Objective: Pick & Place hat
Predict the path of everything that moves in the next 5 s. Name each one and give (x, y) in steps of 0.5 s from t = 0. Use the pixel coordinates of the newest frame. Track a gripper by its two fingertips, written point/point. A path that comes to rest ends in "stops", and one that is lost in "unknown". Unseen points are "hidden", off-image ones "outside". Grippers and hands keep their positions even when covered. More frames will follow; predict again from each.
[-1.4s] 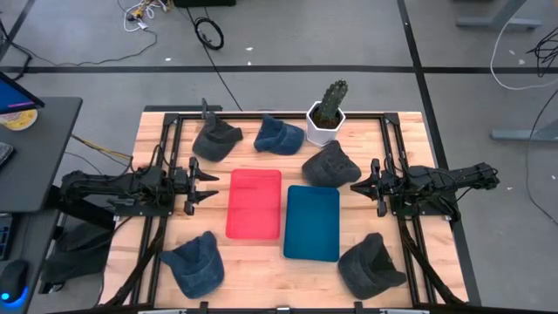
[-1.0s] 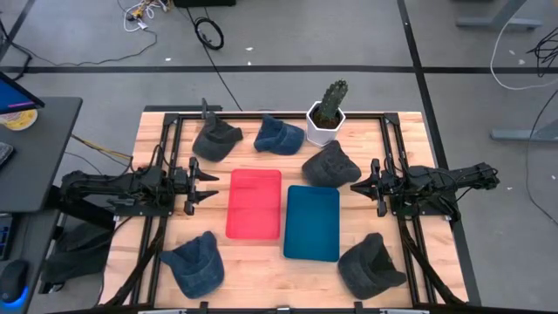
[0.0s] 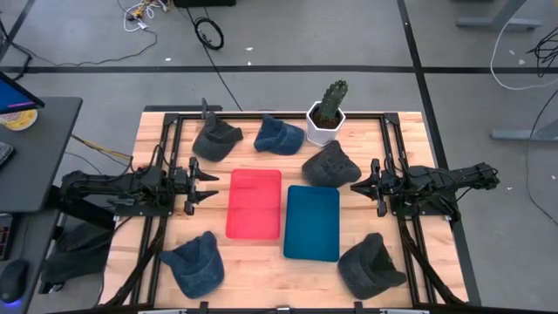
robot's right gripper: (351, 189)/(351, 187) (351, 189)/(351, 187) (351, 189)/(351, 187) (351, 189)/(351, 187) (351, 189)/(351, 187) (351, 189)/(351, 187) (351, 189)/(351, 187) (351, 189)/(351, 187) (365, 174)/(364, 172) (425, 144)/(425, 142) (482, 128)/(482, 125)

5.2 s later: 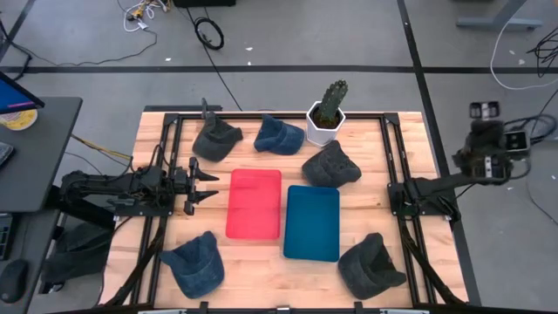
robot's right gripper: (498, 126)/(498, 123) (510, 100)/(510, 96) (494, 87)/(491, 83) (457, 111)/(453, 108) (379, 172)/(376, 169) (362, 218)/(362, 217) (377, 248)/(378, 246) (392, 269)/(394, 268) (394, 279)/(396, 278) (380, 305)/(381, 303) (374, 285)/(376, 284)

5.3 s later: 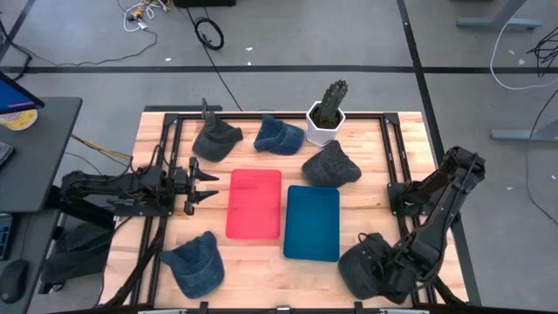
dark grey cap: (370, 267) (370, 267) (370, 267) (370, 267) (370, 267) (370, 267) (366, 261) (341, 239) (311, 219) (312, 227) (313, 225)
robot's right gripper: (376, 274)/(378, 273) (378, 271)/(382, 267) (369, 276)/(379, 266) (367, 273)/(372, 268) (367, 273)/(371, 269) (367, 273)/(369, 270) (374, 274)/(374, 273) (340, 236)/(340, 236) (319, 220)/(319, 220) (317, 231)/(317, 231) (315, 226)/(315, 221)

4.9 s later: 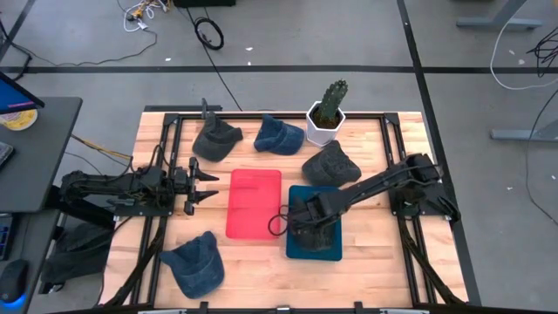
dark grey cap: (331, 166) (331, 166) (331, 166) (331, 166) (333, 165) (336, 165) (333, 160) (317, 199) (315, 218) (314, 222) (314, 222)
robot's right gripper: (316, 227)/(315, 223) (318, 207)/(320, 195) (320, 171)/(328, 161) (324, 173)/(332, 165) (325, 171)/(329, 166) (333, 164)/(334, 164) (339, 164)/(339, 164) (328, 198)/(328, 198) (320, 218)/(320, 218) (316, 226)/(316, 225) (319, 226)/(318, 221)

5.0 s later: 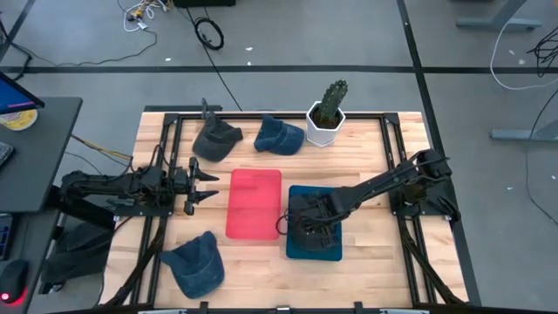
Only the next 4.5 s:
robot's right gripper: (319, 226)/(318, 221) (308, 226)/(305, 215) (288, 224)/(287, 213) (297, 211)/(295, 199) (329, 189)/(328, 178) (350, 187)/(348, 175) (363, 184)/(361, 173) (365, 186)/(362, 174) (360, 191)/(357, 179) (352, 198)/(350, 187)

